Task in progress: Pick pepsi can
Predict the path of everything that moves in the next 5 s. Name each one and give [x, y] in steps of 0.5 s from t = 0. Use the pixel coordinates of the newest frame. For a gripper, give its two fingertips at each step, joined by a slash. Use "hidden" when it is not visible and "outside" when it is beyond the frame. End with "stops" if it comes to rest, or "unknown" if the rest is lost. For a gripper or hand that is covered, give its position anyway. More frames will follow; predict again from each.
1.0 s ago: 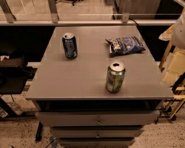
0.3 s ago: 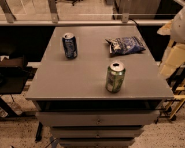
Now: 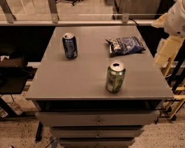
robot gripper: [156, 66]/[152, 25] [145, 54]/[144, 17] [128, 51]/[131, 18] [113, 50]/[118, 21] [104, 50]/[108, 21] [96, 52]/[99, 22] [86, 55]/[91, 25] [78, 55]/[84, 25] [71, 53]/[77, 24] [68, 54]/[73, 24] [67, 54]/[71, 26]

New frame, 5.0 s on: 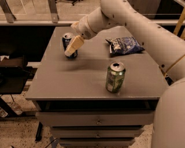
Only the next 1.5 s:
robot gripper: [67, 54]/[71, 26] [66, 53]/[70, 29] [65, 51]/[67, 35] [65, 47]/[67, 32]

